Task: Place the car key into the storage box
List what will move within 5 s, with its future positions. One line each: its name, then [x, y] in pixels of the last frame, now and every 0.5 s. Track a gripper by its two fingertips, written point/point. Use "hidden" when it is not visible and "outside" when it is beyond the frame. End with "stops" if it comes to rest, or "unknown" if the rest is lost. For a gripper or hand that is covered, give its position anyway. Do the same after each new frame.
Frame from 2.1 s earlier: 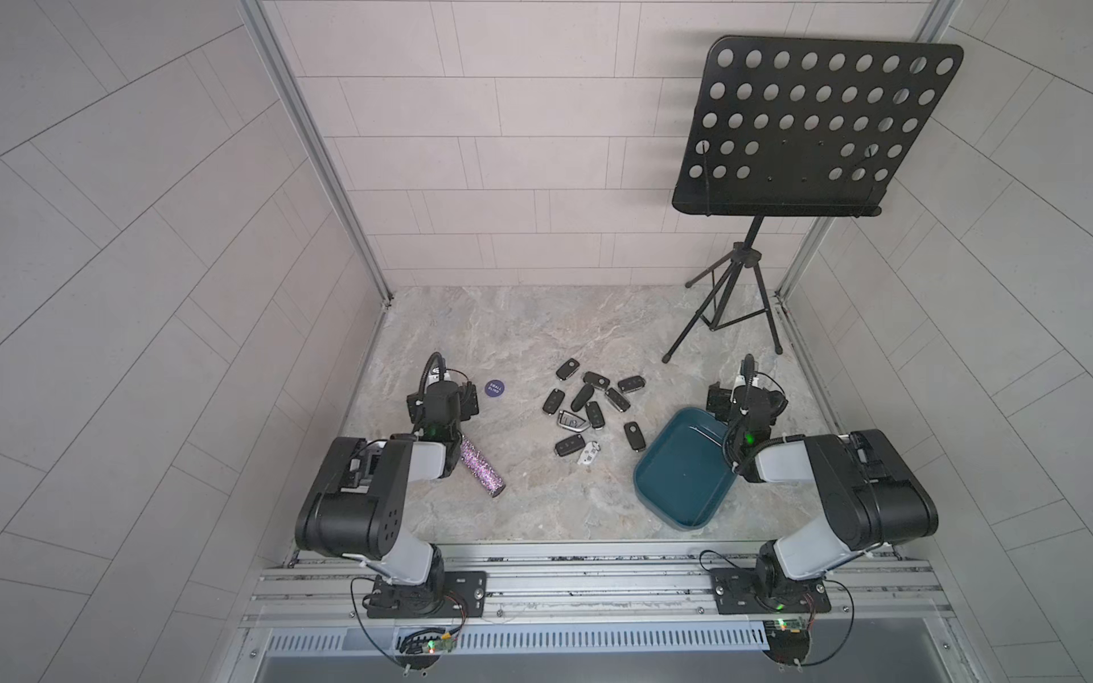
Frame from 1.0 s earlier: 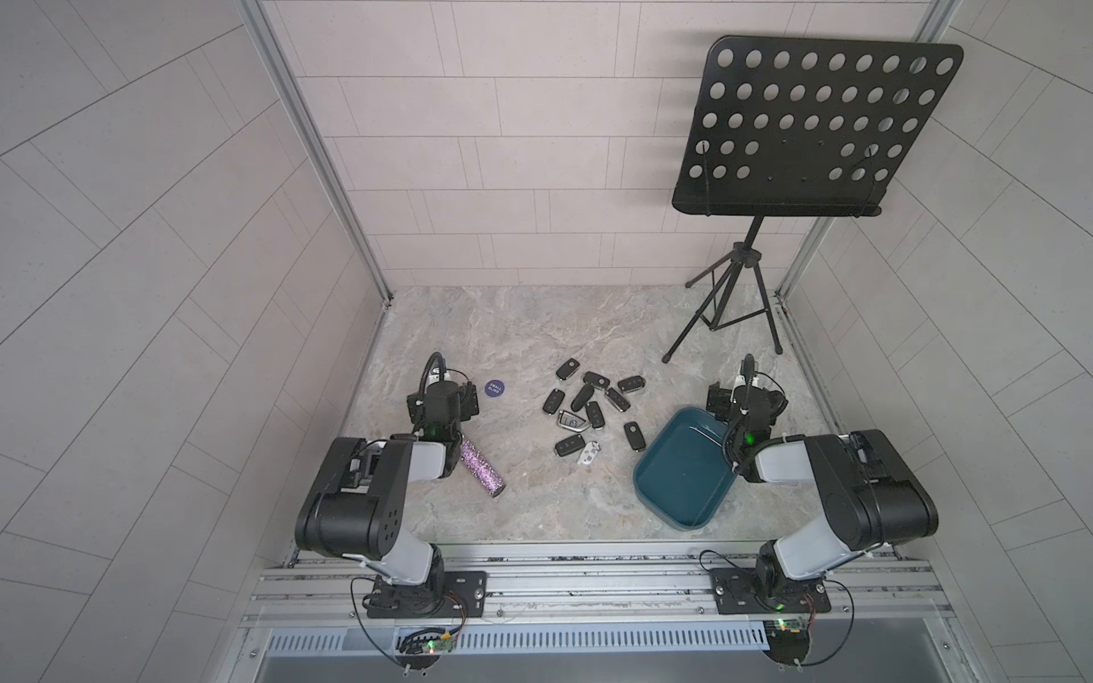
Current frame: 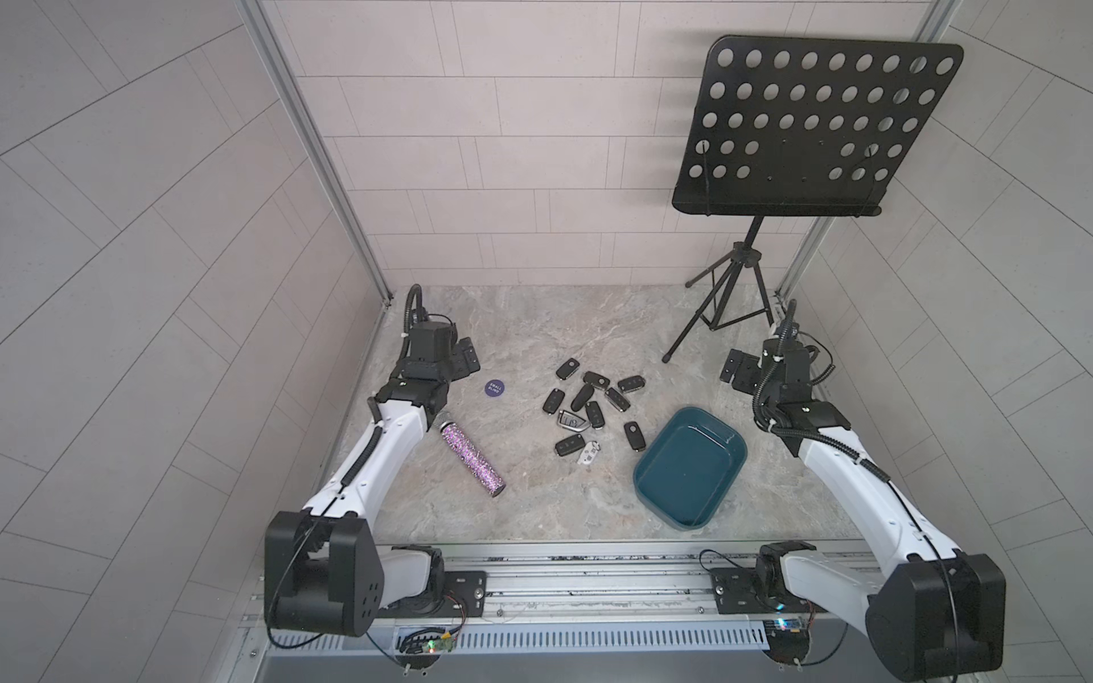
teal storage box: [690, 466] [690, 466] [690, 466] [695, 465] [702, 464] [713, 438] [705, 427] stops
left gripper: [454, 343]/[476, 364] [486, 364]/[502, 391] [497, 373]/[510, 400] [499, 375]/[511, 402] [500, 376]/[512, 403] [500, 376]/[513, 403] [503, 376]/[515, 403] [518, 382]/[528, 409] [521, 396]/[533, 422] stops
right gripper: [722, 377]/[738, 352] [684, 422]/[691, 395] [668, 427]/[675, 404] [665, 423]/[672, 407] [666, 418]/[673, 412] [665, 406]/[672, 400] [654, 399]/[662, 390] [646, 418]/[652, 395] [627, 437]/[642, 425] stops

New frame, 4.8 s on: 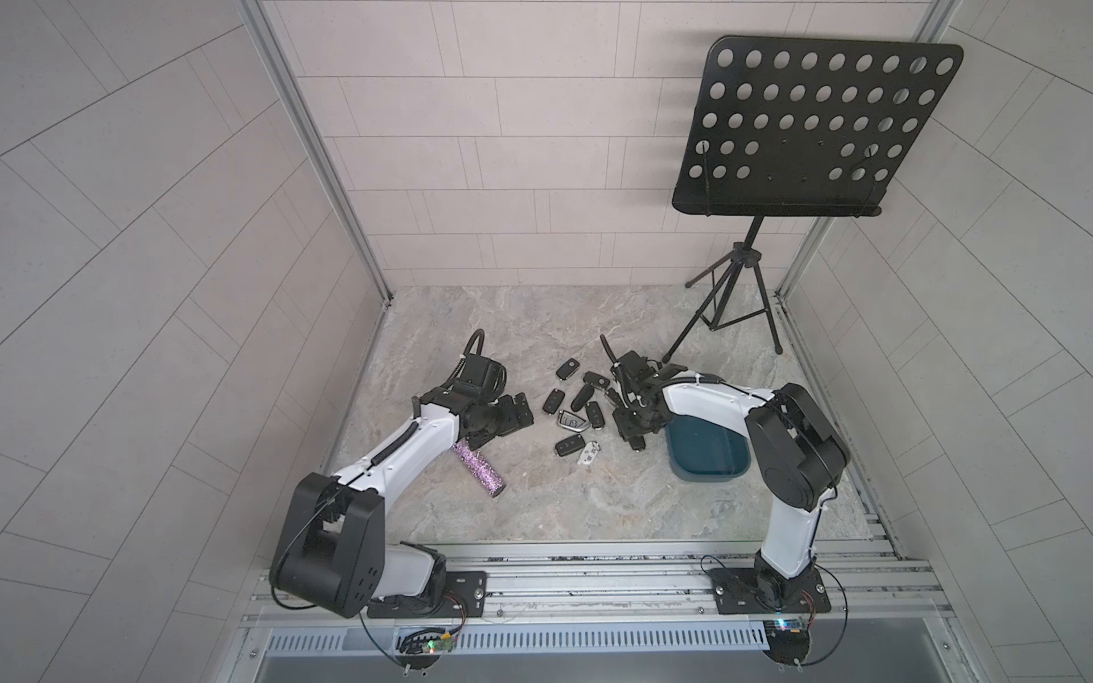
black car key with logo: [634, 435] [635, 435] [635, 432] [666, 411] [684, 403] [680, 411] [673, 413] stops
left gripper: [521, 396]/[533, 422] [521, 396]/[533, 422] [521, 396]/[533, 422] [539, 382]/[547, 410] [553, 377]/[558, 406] [558, 384]/[561, 412] [557, 386]/[558, 415] [557, 386]/[558, 415] [556, 385]/[558, 413] [533, 386]/[542, 412] [511, 385]/[523, 409]
right gripper: [623, 435]/[644, 429] [627, 437]/[644, 430] [627, 434]/[644, 427] [658, 411]/[675, 407] [676, 403]/[693, 399] [671, 411]/[688, 408] [665, 412]/[684, 409] [668, 403]/[687, 395] [670, 400]/[684, 385] [634, 405]/[646, 386] [614, 406]/[629, 391]

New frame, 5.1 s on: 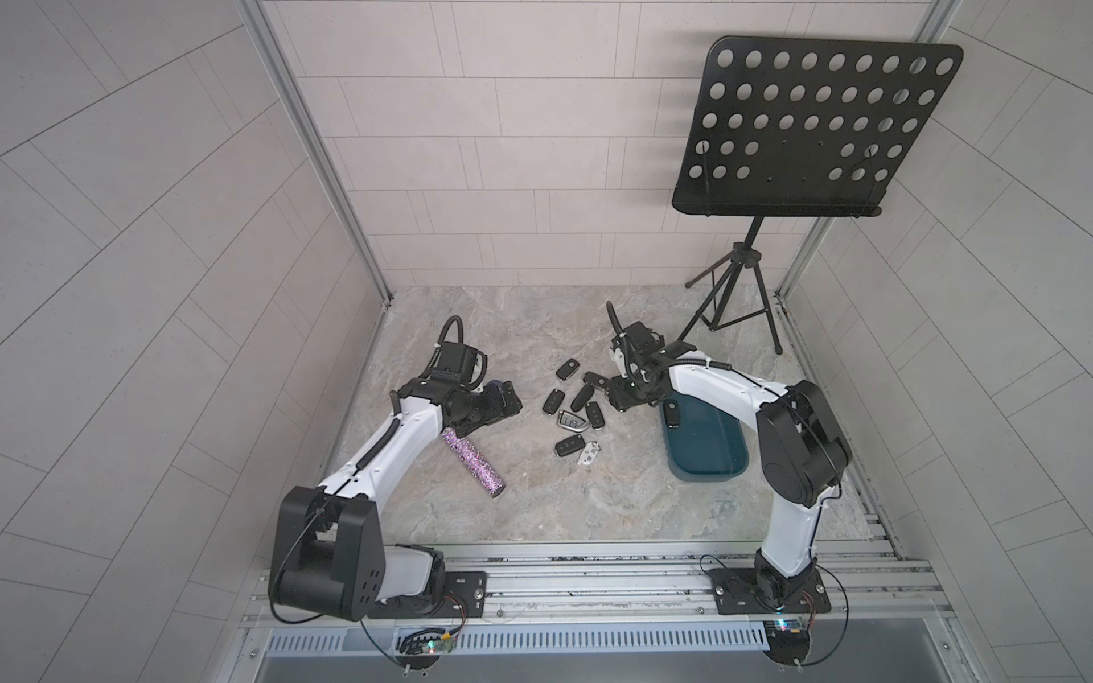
black car key: [617, 398] [617, 398] [617, 398] [617, 398] [617, 398] [617, 398] [617, 399] [617, 395] [635, 381] [689, 385] [707, 404]
left gripper: [507, 384]/[519, 408] [502, 386]/[516, 410] [500, 388]/[514, 412] [500, 388]/[514, 412] [500, 388]/[514, 412] [500, 388]/[514, 412] [500, 388]/[514, 412] [501, 388]/[515, 412] [509, 379]/[522, 404] [548, 370]/[554, 397] [570, 364]/[572, 392]
right gripper: [611, 406]/[627, 393] [606, 410]/[627, 396] [606, 408]/[627, 396] [608, 407]/[625, 396] [608, 409]/[626, 398] [608, 406]/[625, 395] [609, 405]/[624, 394] [610, 400]/[623, 390] [626, 386]/[642, 376] [681, 388]/[697, 382] [698, 405]/[716, 400]

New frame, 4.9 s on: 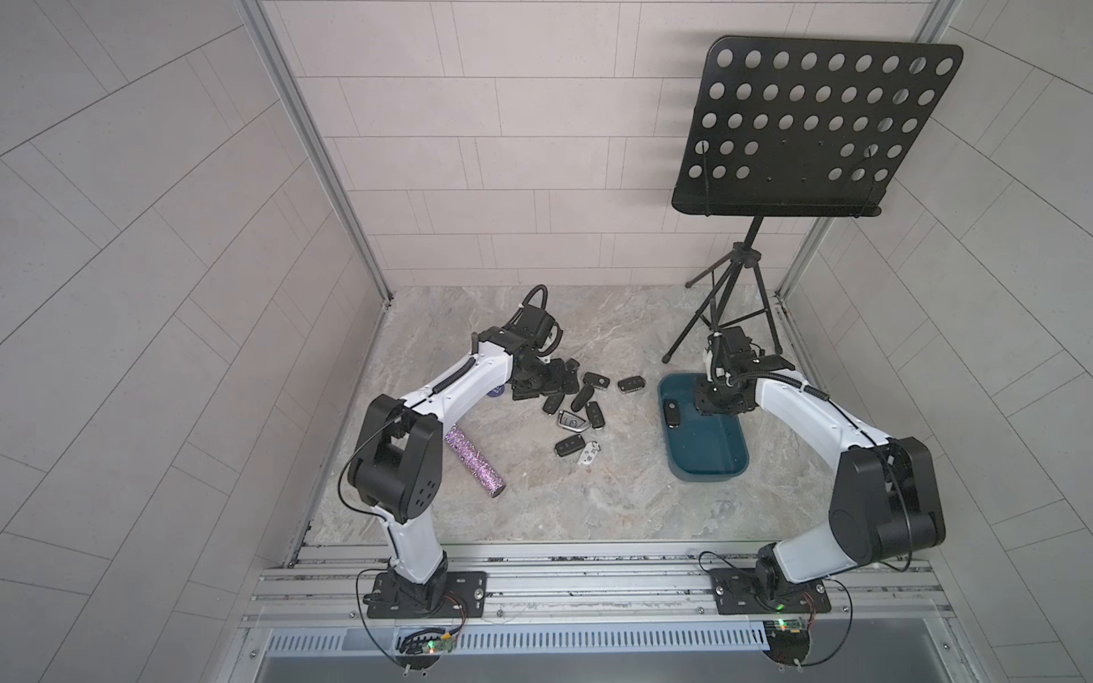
black car key: [709, 403] [696, 407] [689, 410] stops
left gripper: [570, 364]/[572, 391] [568, 368]/[569, 395] [563, 372]/[566, 399] [562, 372]/[565, 400] [560, 363]/[564, 392] [550, 361]/[553, 389] [538, 359]/[541, 387] [529, 359]/[534, 386] stops
right gripper: [700, 405]/[717, 400] [687, 409]/[704, 405] [680, 411]/[698, 408] [686, 407]/[707, 404] [675, 392]/[694, 382] [653, 384]/[671, 384] [631, 378]/[648, 389] [623, 371]/[640, 388] stops

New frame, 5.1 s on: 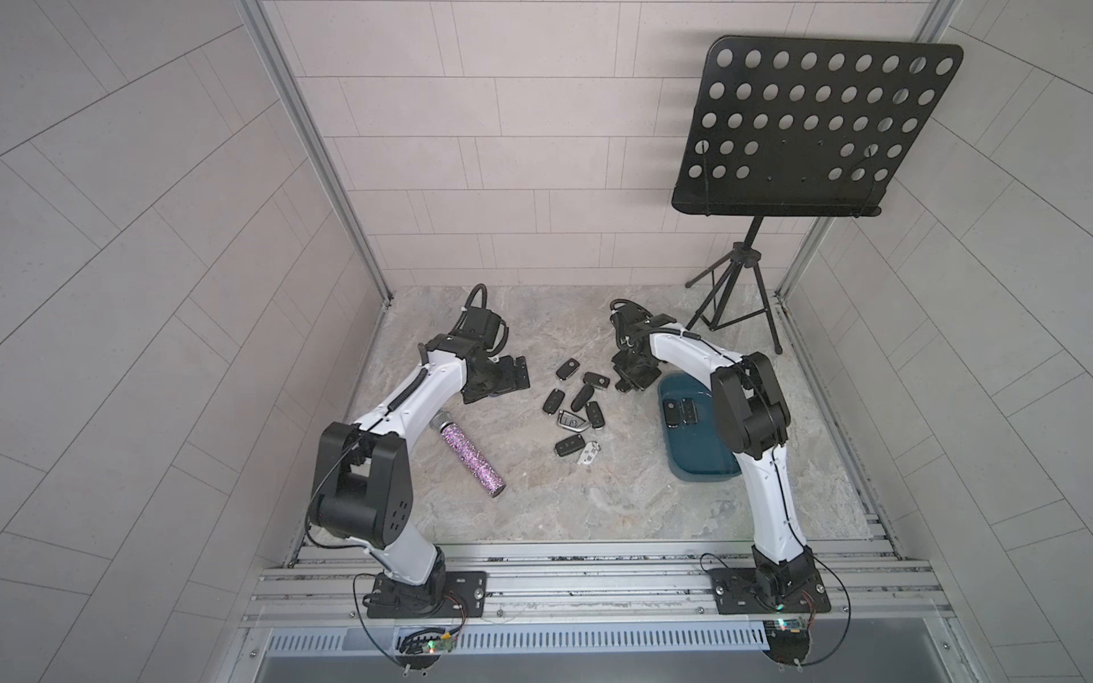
teal storage box: [702, 427] [702, 427] [702, 427] [702, 427] [702, 427] [702, 427] [702, 427] [698, 428] [692, 429] [658, 429] [652, 427]
black car key with logo: [671, 413] [671, 413] [671, 413] [671, 413] [671, 413] [671, 413] [671, 413] [668, 413] [663, 413] [635, 408] [635, 408]
black car key: [688, 412] [688, 412] [688, 412] [688, 412] [688, 412] [688, 412] [688, 412] [685, 412] [680, 413] [654, 412] [651, 412]
black car key: [628, 382] [630, 353] [668, 371] [704, 396] [702, 401] [702, 406] [703, 406] [701, 408] [697, 410] [673, 410] [671, 410]
left gripper: [521, 359]/[528, 386] [524, 355]/[533, 381] [539, 356]/[547, 381] [560, 355]/[567, 381] [558, 357]/[565, 382] [557, 359]/[564, 384] [557, 359]/[564, 384] [555, 362]/[562, 388] [553, 367]/[558, 394] [546, 376]/[550, 403] [558, 391]/[555, 418]
right gripper: [623, 374]/[634, 389] [623, 347]/[637, 360] [660, 367]/[676, 372] [695, 396]/[712, 393] [693, 403]/[710, 398] [693, 408]/[710, 403] [692, 398]/[712, 393] [678, 399]/[696, 394] [654, 406]/[669, 401] [625, 406]/[639, 401] [627, 406]/[637, 389]

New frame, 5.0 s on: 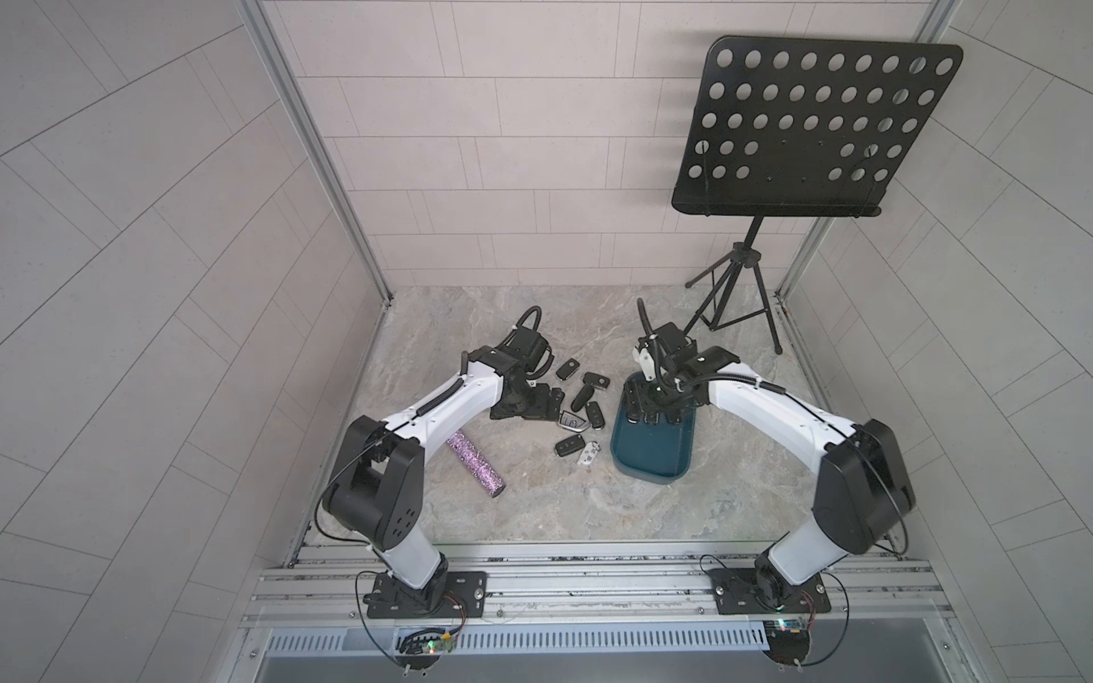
wide black car key: [569, 446] [569, 446] [569, 446] [569, 446] [569, 446] [569, 446] [569, 441] [582, 423] [628, 432] [640, 444] [644, 449]
left gripper: [558, 391]/[555, 418] [581, 435]/[569, 461] [581, 442]/[564, 466] [584, 441]/[569, 463] [586, 439]/[572, 459] [580, 439]/[570, 457] [576, 434]/[569, 451] [591, 418]/[582, 435] [637, 427]/[628, 444] [649, 439]/[639, 455] [654, 444]/[644, 459]
right gripper: [627, 406]/[637, 389] [646, 434]/[647, 408] [647, 434]/[649, 408] [649, 434]/[652, 408] [649, 434]/[652, 408] [650, 434]/[653, 408] [652, 434]/[656, 408] [666, 429]/[671, 403] [681, 434]/[690, 408] [688, 435]/[697, 410] [690, 437]/[700, 412]

